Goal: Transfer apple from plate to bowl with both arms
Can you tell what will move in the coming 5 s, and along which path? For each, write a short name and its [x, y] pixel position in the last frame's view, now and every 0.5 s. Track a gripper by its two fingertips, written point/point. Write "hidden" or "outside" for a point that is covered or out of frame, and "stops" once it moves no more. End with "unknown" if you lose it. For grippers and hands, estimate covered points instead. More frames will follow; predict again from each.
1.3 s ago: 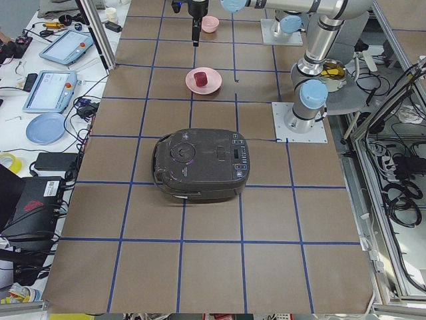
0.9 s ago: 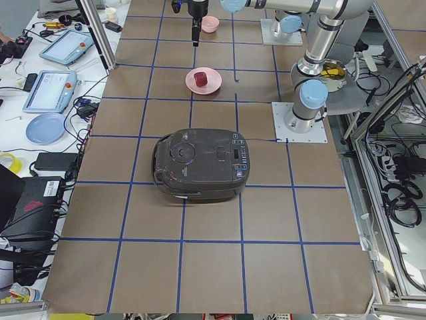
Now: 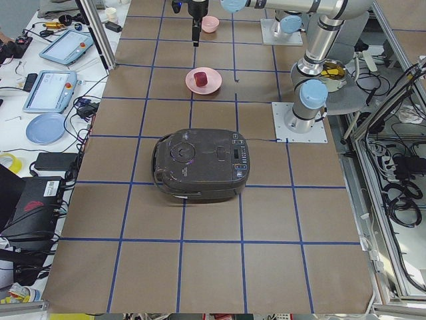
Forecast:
red apple: [200, 79] [200, 79] [200, 79] [200, 79] [200, 79] [200, 79] [200, 79] [199, 78] [198, 78] [194, 67] hidden
robot's left gripper: [196, 48]/[198, 34] [196, 48]/[198, 34] [196, 48]/[198, 34] [195, 51]/[197, 37] [203, 55]/[199, 44] [208, 70]/[202, 60] [208, 83]/[202, 73] [204, 86]/[198, 76] [201, 86]/[197, 78] [198, 77]/[192, 67] [198, 58]/[189, 48]
robot's right gripper: outside outside outside outside outside [201, 9]/[200, 1] [208, 18]/[207, 11] [211, 26]/[211, 19] [212, 27]/[212, 24] [208, 25]/[208, 24] [207, 31]/[207, 31]

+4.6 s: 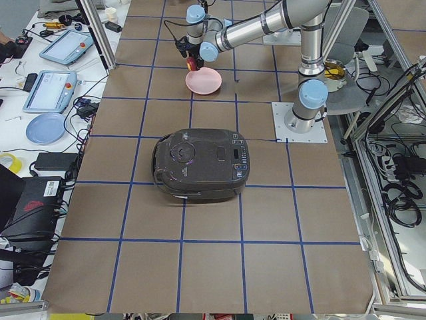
red apple: [193, 64] hidden hidden hidden hidden hidden [208, 47] stops
robot's left gripper: [197, 72]/[191, 62] [199, 53]/[190, 44] [203, 44]/[192, 36] [210, 42]/[200, 35] [215, 44]/[205, 37] [215, 49]/[205, 42] [213, 47]/[204, 39] [207, 40]/[196, 29] [205, 26]/[194, 13] [211, 29]/[203, 16] [199, 43]/[199, 31]
robot's right gripper: [207, 25]/[207, 24] [207, 36]/[207, 36] [210, 49]/[210, 49] [207, 46]/[208, 44] [199, 21]/[202, 15] [197, 6]/outside outside outside outside outside outside

